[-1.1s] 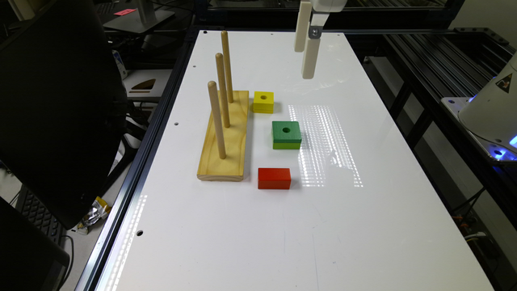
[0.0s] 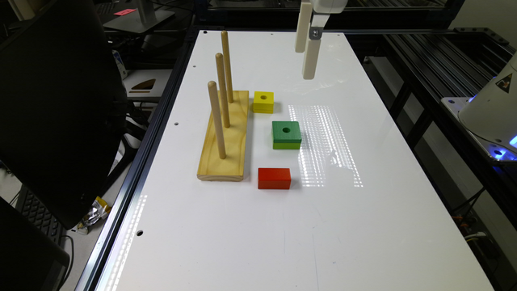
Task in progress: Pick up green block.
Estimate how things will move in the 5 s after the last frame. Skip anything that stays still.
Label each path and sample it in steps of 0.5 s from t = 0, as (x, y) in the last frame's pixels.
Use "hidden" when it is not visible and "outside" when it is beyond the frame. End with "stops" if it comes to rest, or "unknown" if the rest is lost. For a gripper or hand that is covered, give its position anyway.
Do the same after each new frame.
gripper: (303, 59) (303, 63) (298, 78) (295, 94) (294, 95) (295, 102) (291, 111) (287, 110) (287, 119) (283, 126) (281, 125)

